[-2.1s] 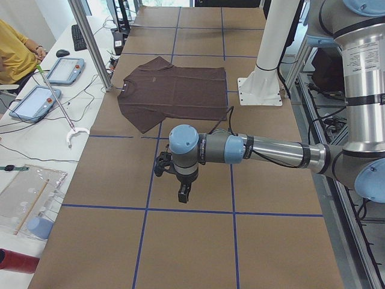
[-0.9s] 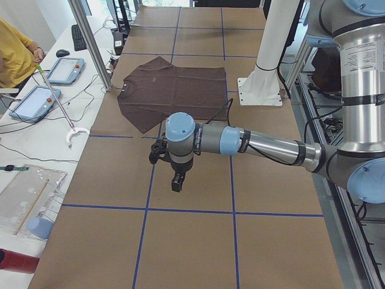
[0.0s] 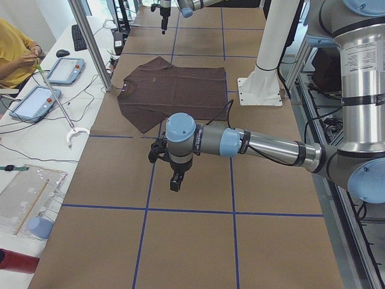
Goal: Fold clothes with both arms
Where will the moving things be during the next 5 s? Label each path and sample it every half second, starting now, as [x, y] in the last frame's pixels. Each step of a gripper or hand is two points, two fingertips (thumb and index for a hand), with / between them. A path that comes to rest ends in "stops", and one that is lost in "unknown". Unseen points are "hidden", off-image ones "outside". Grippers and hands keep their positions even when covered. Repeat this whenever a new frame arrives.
robot's left gripper: [177, 188]/[185, 169] [177, 187]/[185, 168] [178, 185]/[186, 165] [178, 185]/[186, 165] [178, 185]/[186, 165] [179, 185]/[187, 166] [179, 186]/[187, 166] [179, 185]/[187, 165] [181, 183]/[189, 163] [181, 181]/[189, 161] [181, 175]/[189, 156]
robot's right gripper: [166, 33]/[167, 29] [155, 50]/[159, 46] [157, 57]/[160, 52] [158, 58]/[161, 53] [158, 58]/[160, 54] [158, 59]/[161, 55] [159, 59]/[160, 56] [158, 58]/[158, 58] [154, 65]/[154, 65] [150, 72]/[150, 72] [146, 72]/[147, 71]

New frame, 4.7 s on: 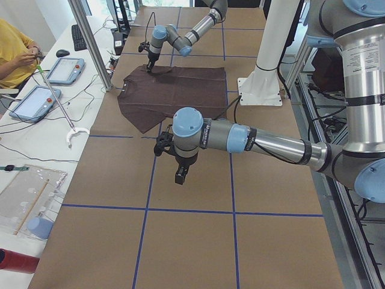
robot's left gripper: [181, 180]/[189, 160] [181, 171]/[189, 152] [175, 157]/[183, 139] [160, 145]/[164, 128] [150, 137]/[152, 123] [148, 135]/[148, 123] [146, 133]/[146, 122] [143, 133]/[143, 124] [143, 133]/[144, 126] [144, 135]/[144, 128] [143, 127]/[143, 126]
robot's right gripper: [148, 72]/[149, 72] [145, 72]/[147, 69] [146, 61]/[151, 55] [158, 41]/[162, 38] [162, 26]/[165, 25] stops

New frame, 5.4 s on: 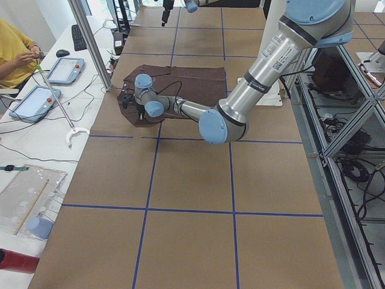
robot's left gripper: [141, 117]/[141, 116] [141, 109]/[141, 108] [141, 104]/[141, 104] [144, 106]/[144, 98] [157, 103]/[155, 92] [176, 101]/[173, 90] [185, 99]/[182, 88] stops
robot's right gripper: [163, 26]/[166, 23] [163, 26]/[166, 23] [163, 26]/[166, 23] [163, 27]/[166, 24] [167, 35]/[171, 32] [189, 47]/[194, 45] [210, 63]/[215, 59] [221, 69]/[226, 64] [222, 70]/[226, 66] stops

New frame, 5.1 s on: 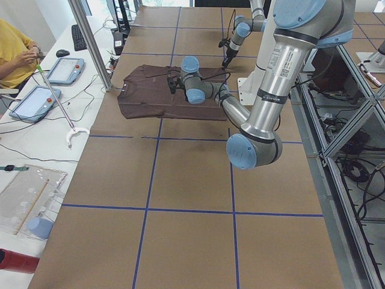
dark brown T-shirt: [172, 93] [172, 93] [172, 93] [172, 93] [172, 93] [172, 93] [172, 93] [178, 93] [182, 94] [176, 95] [171, 96]
robot's left gripper: [187, 100]/[184, 89] [192, 102]/[189, 91] [215, 111]/[210, 98] [226, 118]/[221, 108] [227, 122]/[222, 113] [226, 120]/[224, 117] [225, 117]/[225, 117] [233, 108]/[232, 107] [244, 99]/[244, 99] [215, 96]/[215, 96] [179, 103]/[179, 103]
robot's right gripper: [223, 69]/[224, 68] [223, 68]/[223, 68] [222, 66]/[222, 66] [222, 66]/[222, 66] [222, 66]/[222, 66] [222, 66]/[222, 66] [222, 66]/[222, 66] [225, 64]/[225, 63] [228, 56]/[228, 56] [206, 56]/[206, 56] [177, 58]/[177, 58]

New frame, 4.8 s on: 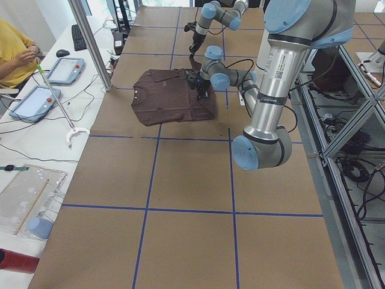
dark brown T-shirt: [173, 95] [168, 96] [164, 97] [163, 97] [162, 97] [162, 97] [162, 97] [162, 97] [165, 95] [173, 89] [181, 83]
hand on the left: [33, 51]/[36, 54] [33, 52]/[36, 55] [33, 53]/[36, 56] [33, 53]/[36, 56] [29, 55]/[32, 58] [16, 58]/[18, 62] [3, 62]/[5, 66] [2, 55]/[4, 59] [4, 50]/[5, 54] [10, 49]/[12, 52] [16, 48]/[20, 50]
robot's left gripper: [192, 101]/[192, 100] [164, 108]/[164, 108] [152, 112]/[152, 112] [148, 115]/[148, 115] [145, 116]/[144, 112] [137, 114]/[136, 110] stops
robot's right gripper: [187, 57]/[187, 57] [164, 61]/[164, 61] [153, 64]/[153, 64] [150, 65]/[150, 65] [144, 62]/[148, 59] [146, 59]/[151, 55] [167, 65]/[171, 61] [181, 68]/[185, 64] [183, 70]/[186, 68] [184, 69]/[184, 69] [194, 60]/[194, 60]

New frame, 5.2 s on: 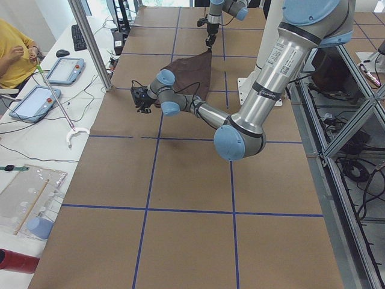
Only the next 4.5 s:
dark brown T-shirt: [185, 81] [207, 76] [213, 77] [214, 78] [214, 78] [214, 78] [214, 78] [210, 79] [204, 82] [199, 85]
hand on the left: [19, 47]/[23, 49] [4, 27]/[6, 30] [1, 22]/[3, 25] [8, 30]/[11, 33] [19, 42]/[22, 44] [27, 52]/[32, 54] [29, 52]/[33, 55] stops
robot's left gripper: [138, 112]/[137, 108] [150, 100]/[149, 96] [171, 92]/[168, 85] [202, 93]/[198, 87] [218, 103]/[213, 97] [220, 106]/[215, 100] [218, 106]/[214, 101] [216, 104]/[215, 103] [206, 102]/[205, 101] [173, 99]/[172, 98]
robot's right gripper: [207, 53]/[207, 53] [237, 54]/[238, 53] [250, 55]/[251, 50] [232, 49]/[236, 44] [208, 46]/[214, 43] [205, 47]/[212, 44] [205, 47]/[211, 44] [205, 48]/[211, 44] [203, 48]/[210, 45] [201, 48]/[207, 45]

